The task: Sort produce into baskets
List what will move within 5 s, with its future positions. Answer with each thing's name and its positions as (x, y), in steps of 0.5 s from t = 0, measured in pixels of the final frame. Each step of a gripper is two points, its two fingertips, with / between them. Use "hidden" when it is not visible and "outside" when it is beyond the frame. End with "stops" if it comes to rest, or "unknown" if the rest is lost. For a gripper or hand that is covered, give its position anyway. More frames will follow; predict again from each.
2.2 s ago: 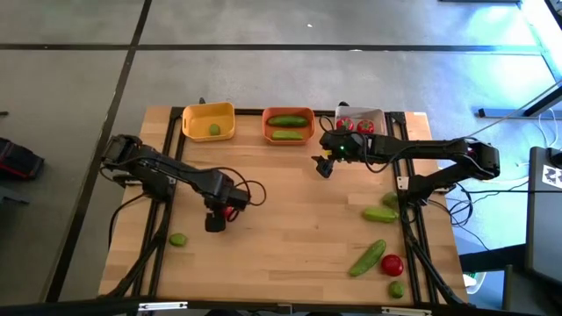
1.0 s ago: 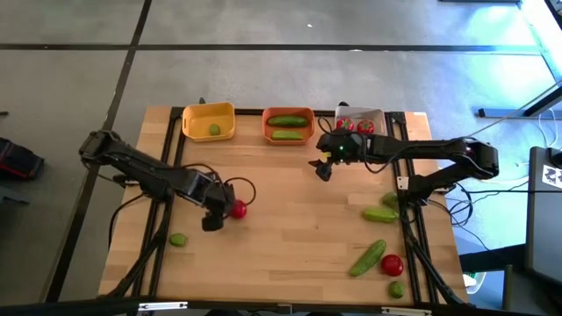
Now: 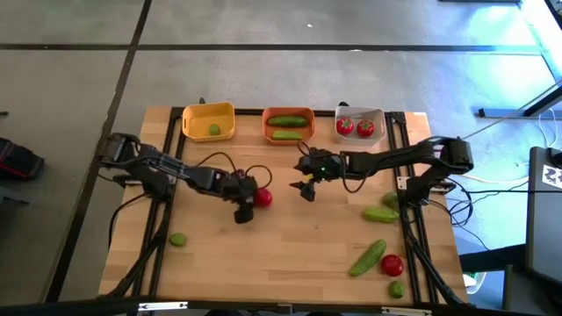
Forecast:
red tomato: (263, 197) (270, 192) (273, 190) (273, 190) (273, 190) (274, 190) (274, 190) (274, 187) (275, 182) stops
robot's left gripper: (255, 194)/(257, 206) (263, 186)/(266, 198) (265, 186)/(268, 198) (268, 185)/(270, 197) (267, 184)/(270, 196) (270, 183)/(273, 195) (270, 181)/(273, 193) (270, 181)/(273, 193) (265, 178)/(267, 191) (265, 177)/(265, 192) (270, 176)/(269, 191)
robot's right gripper: (291, 184)/(295, 169) (284, 181)/(288, 167) (278, 191)/(280, 177) (276, 192)/(278, 177) (275, 191)/(277, 177) (275, 195)/(276, 176) (275, 197)/(276, 178) (274, 197)/(275, 180) (275, 189)/(276, 179) (280, 180)/(282, 170) (278, 185)/(279, 177)

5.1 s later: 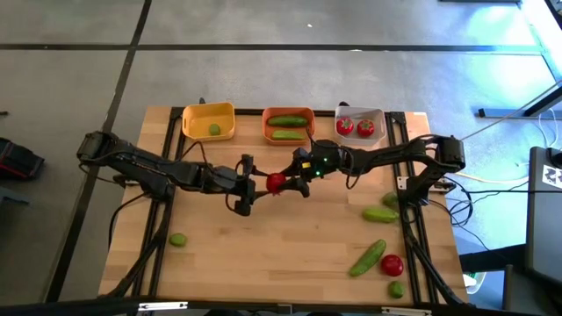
robot's left gripper: (271, 177)/(269, 192) (271, 178)/(270, 193) (269, 173)/(269, 188) (269, 172)/(270, 187) (261, 175)/(261, 191) (261, 171)/(262, 191) (260, 169)/(261, 194) (260, 169)/(262, 194) (269, 170)/(269, 195) (272, 171)/(271, 194) (274, 173)/(273, 191)

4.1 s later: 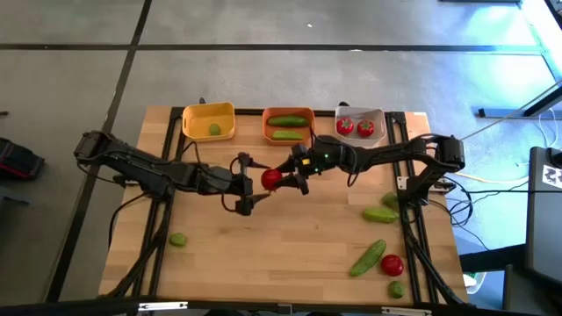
red tomato: (271, 179) (271, 178) (271, 177) (271, 178) (275, 184) (277, 187) (276, 185) (272, 185) (269, 185) hidden (244, 193)
robot's left gripper: (270, 168)/(270, 194) (273, 171)/(273, 193) (273, 172)/(274, 190) (271, 166)/(275, 182) (273, 176)/(279, 187) (276, 187)/(282, 196) (272, 184)/(280, 192) (269, 180)/(279, 190) (268, 178)/(278, 188) (259, 171)/(270, 182) (258, 166)/(268, 178)
robot's right gripper: (274, 182)/(273, 173) (274, 182)/(273, 174) (274, 184)/(272, 173) (287, 164)/(290, 149) (291, 177)/(294, 161) (290, 182)/(293, 166) (290, 181)/(293, 165) (290, 182)/(292, 166) (289, 181)/(293, 165) (283, 183)/(286, 167) (281, 183)/(283, 168)

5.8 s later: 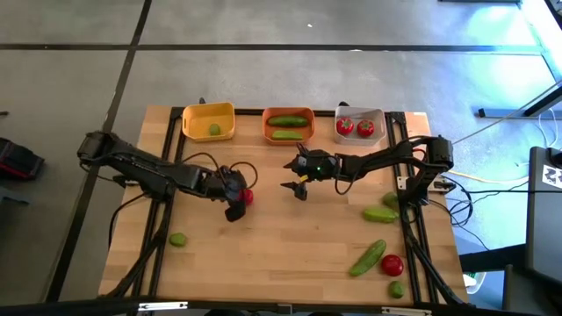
red tomato: (244, 197) (248, 193) (252, 190) (256, 182) (266, 172) (273, 168) (275, 166) (274, 164) (274, 165) (285, 152) (318, 122)
robot's left gripper: (242, 186)/(248, 204) (242, 188)/(248, 206) (246, 190)/(251, 204) (255, 174)/(259, 189) (270, 168)/(274, 182) (276, 163)/(280, 176) (276, 163)/(280, 176) (274, 159)/(280, 172) (260, 154)/(265, 169) (245, 150)/(254, 165) (252, 160)/(261, 175)
robot's right gripper: (281, 184)/(284, 168) (281, 184)/(284, 168) (281, 183)/(284, 167) (276, 180)/(278, 164) (275, 183)/(277, 163) (274, 176)/(280, 156) (275, 172)/(279, 158) (275, 172)/(279, 158) (275, 172)/(279, 158) (286, 158)/(291, 146) (317, 129)/(325, 118)

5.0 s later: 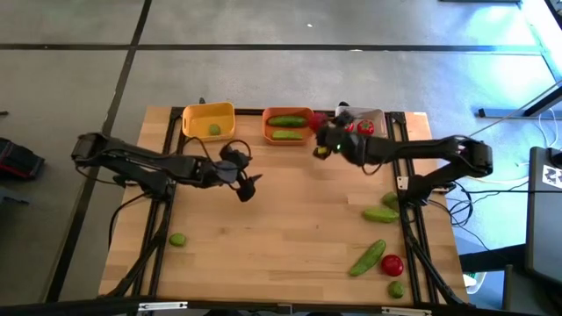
red tomato: (318, 122) (335, 119) (352, 117) (357, 121) stops
robot's left gripper: (252, 160)/(261, 175) (256, 160)/(265, 176) (256, 160)/(265, 175) (256, 160)/(265, 175) (256, 160)/(265, 175) (256, 160)/(265, 176) (257, 161)/(265, 177) (260, 159)/(268, 176) (260, 191)/(261, 210) (237, 205)/(238, 224) (211, 221)/(212, 241)
robot's right gripper: (317, 129)/(325, 118) (349, 119)/(359, 111) (357, 117)/(367, 113) (356, 126)/(366, 121) (356, 121)/(366, 116) (357, 125)/(372, 118) (354, 119)/(370, 111) (318, 135)/(328, 119) (310, 157)/(316, 138) stops

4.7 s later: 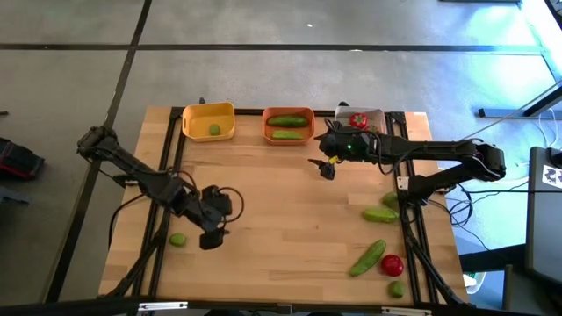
small green vegetable: (178, 240) hidden hidden hidden hidden hidden hidden (220, 140) (220, 118) hidden hidden
robot's left gripper: (227, 214)/(228, 233) (206, 225)/(206, 246) (186, 232)/(188, 252) (176, 233)/(178, 252) (180, 237)/(181, 246) (200, 228)/(202, 237) (217, 186)/(221, 194) (222, 131)/(228, 139) (215, 110)/(222, 115) (219, 118)/(226, 122) (223, 121)/(230, 125)
robot's right gripper: (309, 159)/(315, 139) (309, 159)/(315, 140) (309, 159)/(315, 140) (309, 159)/(315, 140) (308, 161)/(313, 142) (299, 175)/(304, 158) (293, 185)/(297, 168) (295, 184)/(301, 168) stops

